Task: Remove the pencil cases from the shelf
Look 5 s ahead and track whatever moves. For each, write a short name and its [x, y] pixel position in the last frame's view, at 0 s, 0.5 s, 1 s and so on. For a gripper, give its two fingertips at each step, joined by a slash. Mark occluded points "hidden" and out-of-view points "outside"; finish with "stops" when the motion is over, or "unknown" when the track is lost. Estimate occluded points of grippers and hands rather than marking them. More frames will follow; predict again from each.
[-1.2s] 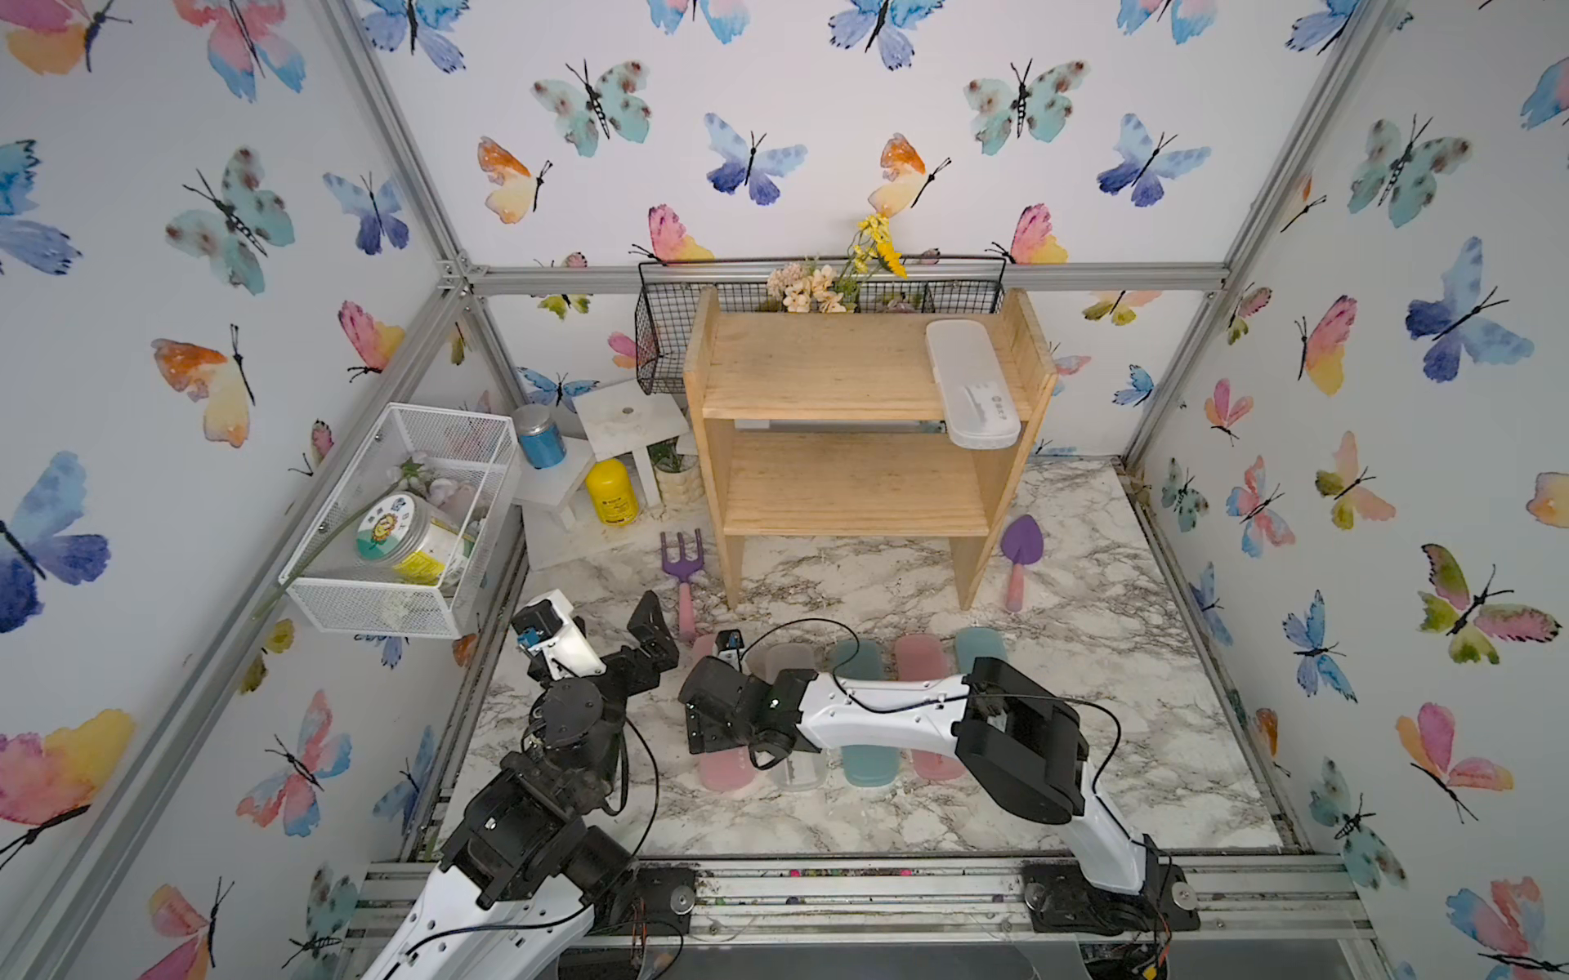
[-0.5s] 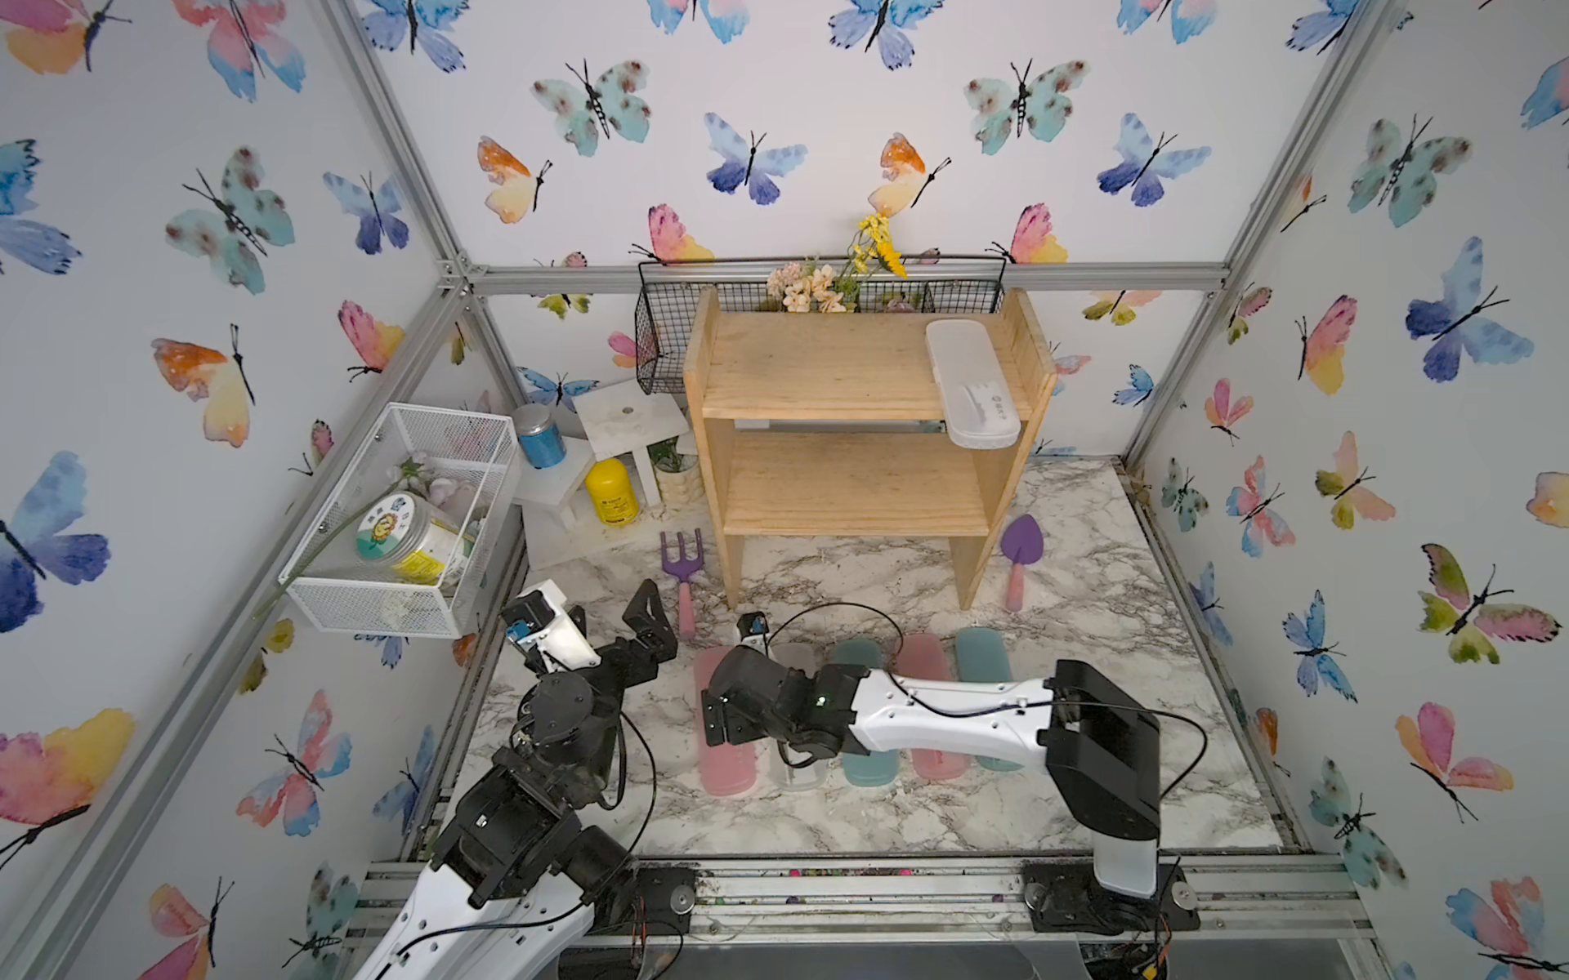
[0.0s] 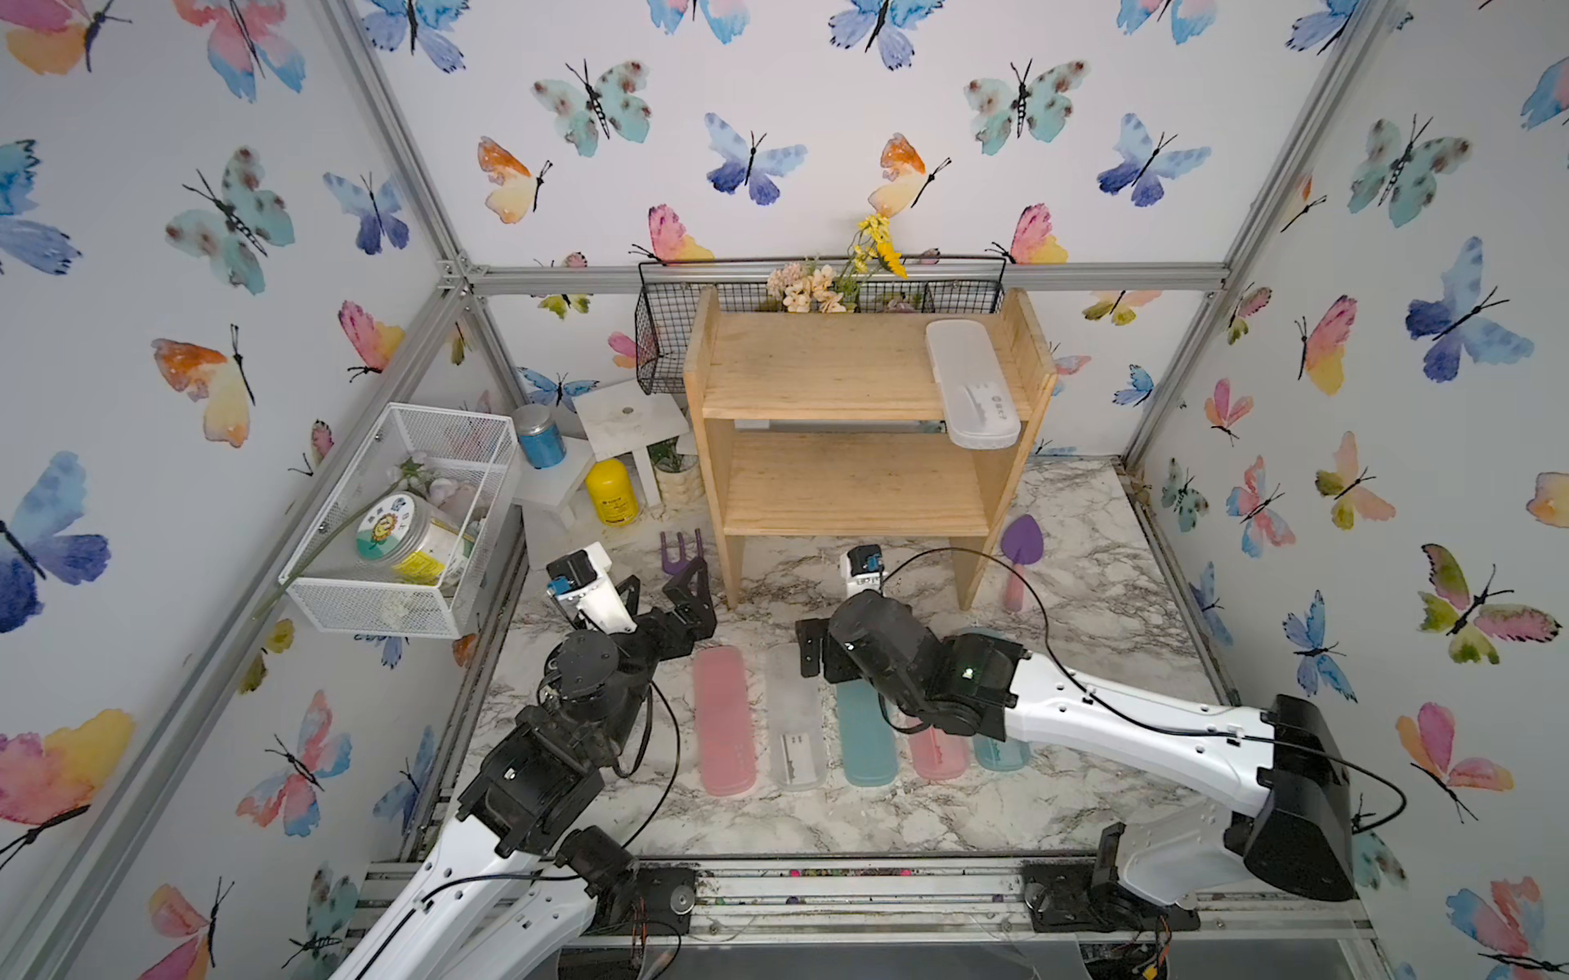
translucent white pencil case: [971, 382] [971, 382] [971, 382] [971, 382] [971, 382] [971, 382] [972, 376] [906, 416] [791, 457] [740, 500] [730, 512]
robot's left gripper: [642, 579]/[706, 562] [725, 559]/[776, 546] [790, 549]/[834, 540] [847, 515]/[883, 501] [917, 458]/[940, 441] [944, 428]/[973, 403] [967, 426]/[973, 422] [901, 492]/[909, 491] [787, 544]/[798, 547] [742, 582]/[754, 584] [732, 592]/[744, 594]
robot's right gripper: [797, 627]/[865, 616] [869, 572]/[939, 566] [896, 555]/[968, 549] [950, 522]/[1027, 523] [1037, 489]/[1125, 500] [1037, 501]/[1123, 511] [1028, 504]/[1112, 513] [992, 506]/[1068, 507] [917, 502]/[978, 492] [805, 511]/[864, 492] [698, 528]/[758, 501]

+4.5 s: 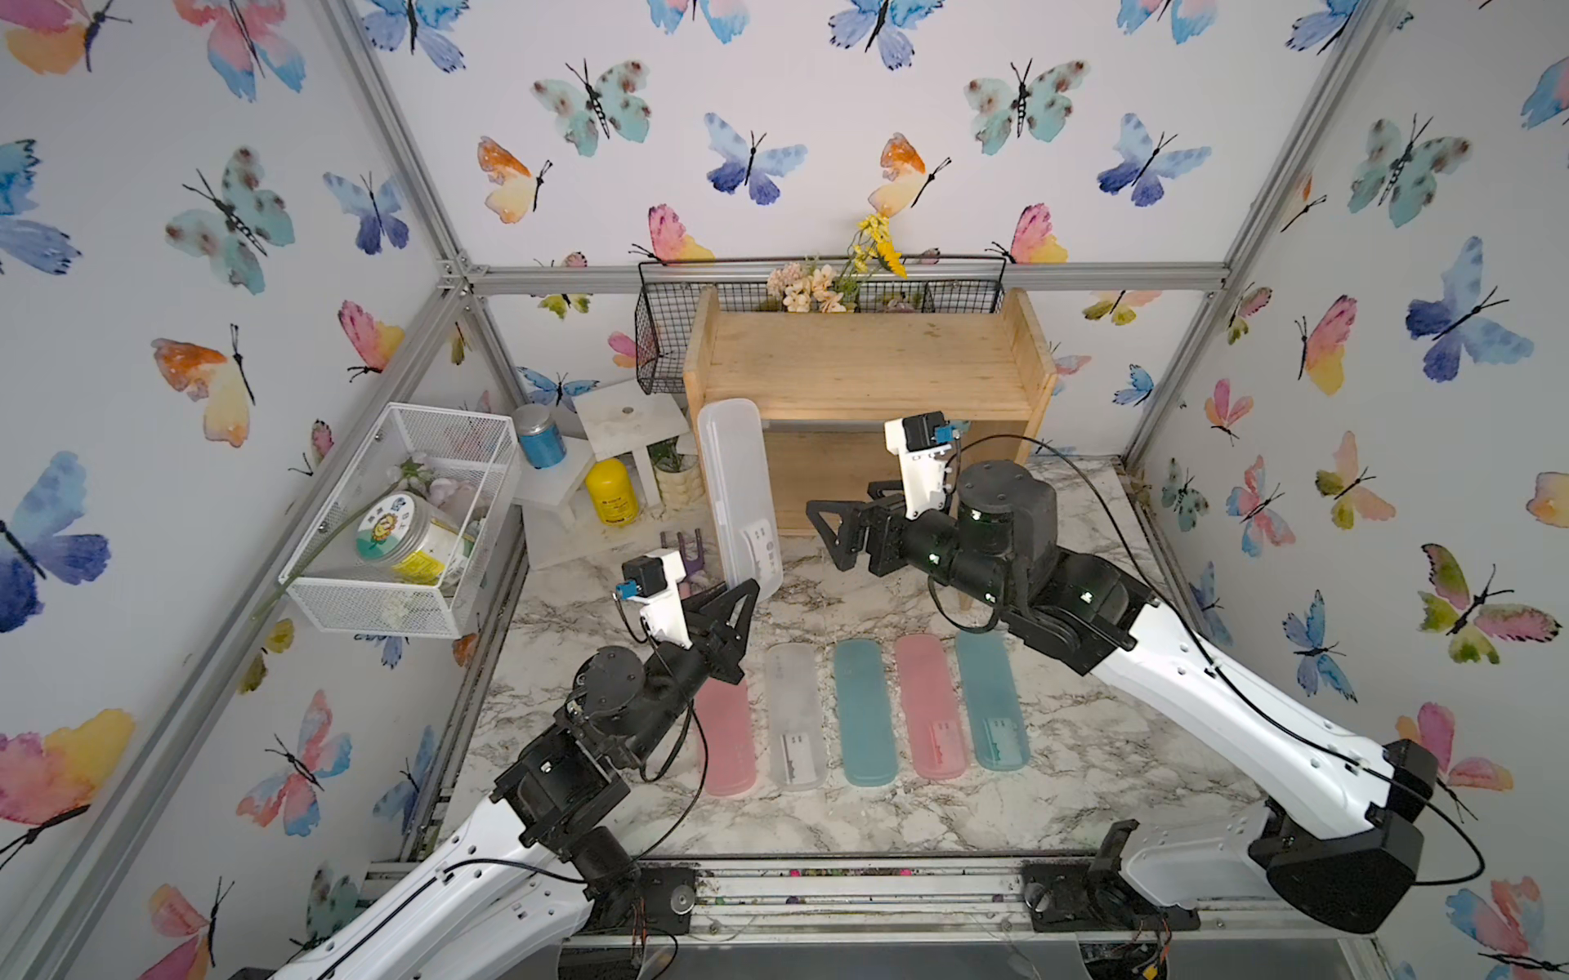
translucent white pencil case: [740, 500] [730, 512] [726, 520] [771, 561] [767, 663] [656, 727] [650, 727] stops
robot's left gripper: [742, 582]/[754, 584] [732, 592]/[744, 594] [725, 597]/[741, 600] [653, 586]/[721, 578] [602, 555]/[681, 540] [568, 586]/[647, 563] [560, 608]/[637, 583] [567, 610]/[645, 585] [571, 600]/[650, 574] [565, 646]/[630, 620] [581, 640]/[644, 624]
robot's right gripper: [805, 511]/[864, 492] [698, 528]/[758, 501] [697, 532]/[744, 510] [763, 564]/[813, 544] [733, 689]/[780, 675] [609, 721]/[658, 709] [615, 732]/[665, 723] [619, 732]/[679, 721] [701, 655]/[760, 628] [967, 516]/[1036, 521] [996, 583]/[1061, 583]

